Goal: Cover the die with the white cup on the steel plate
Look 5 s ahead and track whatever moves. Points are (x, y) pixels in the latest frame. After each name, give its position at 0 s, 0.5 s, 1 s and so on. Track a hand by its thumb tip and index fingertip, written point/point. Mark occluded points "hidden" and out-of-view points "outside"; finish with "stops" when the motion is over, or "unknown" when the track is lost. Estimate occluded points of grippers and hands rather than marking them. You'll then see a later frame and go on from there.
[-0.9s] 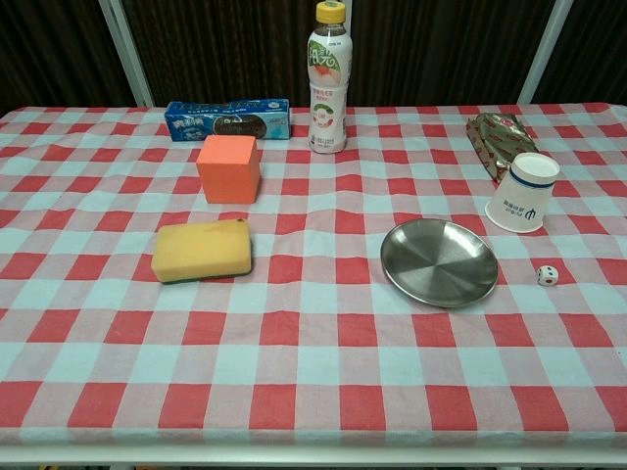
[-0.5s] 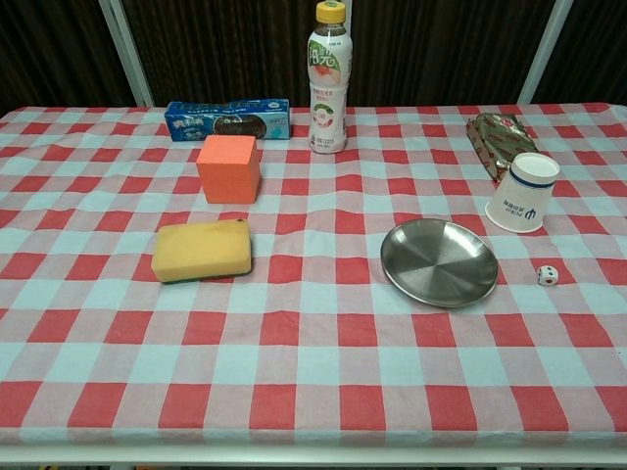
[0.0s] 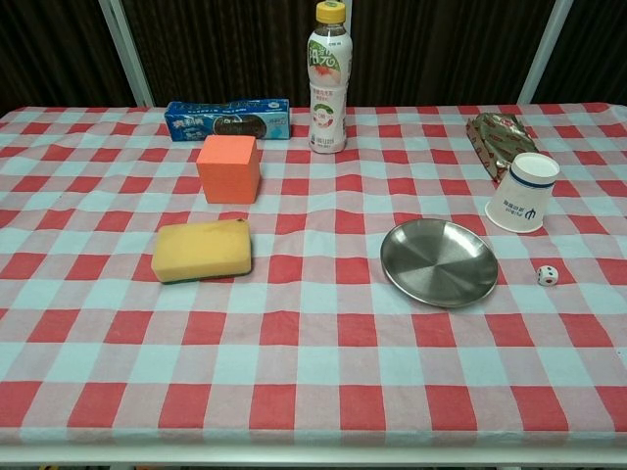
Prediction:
small white die: (548, 276) (548, 276) (548, 276) (535, 262) (469, 245) (430, 258) (438, 257) (438, 257) (438, 257) hidden hidden
white paper cup: (522, 194) (522, 194) (522, 194) (522, 194) (522, 194) (522, 194) (522, 194) (522, 194) (506, 171) (443, 228) (432, 233)
five-fingered robot hand: outside (596, 264)/(580, 243) (567, 278)/(554, 259) (542, 269)/(530, 252) (481, 246)/(461, 220) (474, 218)/(430, 148) (557, 166)/(530, 85) (538, 196)/(521, 144) (514, 170)/(504, 131) (455, 229)/(428, 192) (441, 235)/(416, 199)

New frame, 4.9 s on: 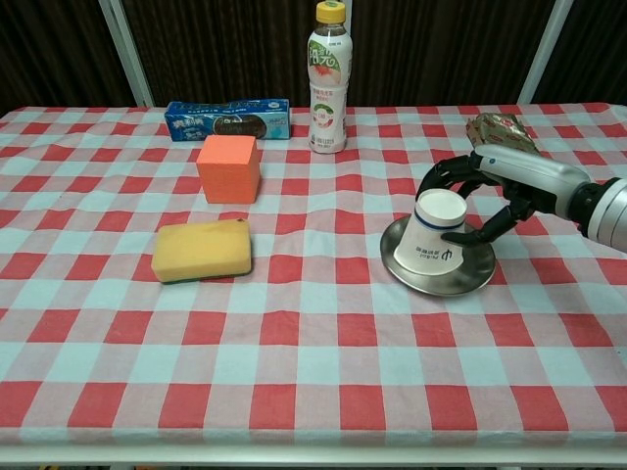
white paper cup: (432, 234) (430, 228) (429, 223) (430, 221) (428, 221) (426, 222) (424, 223) (422, 224) (425, 226) (423, 232) (435, 194)
round steel plate: (438, 255) (430, 256) (427, 257) (427, 257) (427, 257) (427, 257) (426, 257) (424, 258) (423, 258) (423, 258) (423, 269)
five-fingered robot hand: (442, 236)/(416, 200) (439, 232)/(414, 195) (438, 227)/(412, 191) (439, 224)/(414, 188) (438, 225)/(411, 188) (436, 226)/(410, 189) (436, 227)/(410, 190) (435, 229)/(410, 191) (437, 231)/(411, 192) (435, 238)/(408, 200) (448, 200)/(424, 158)

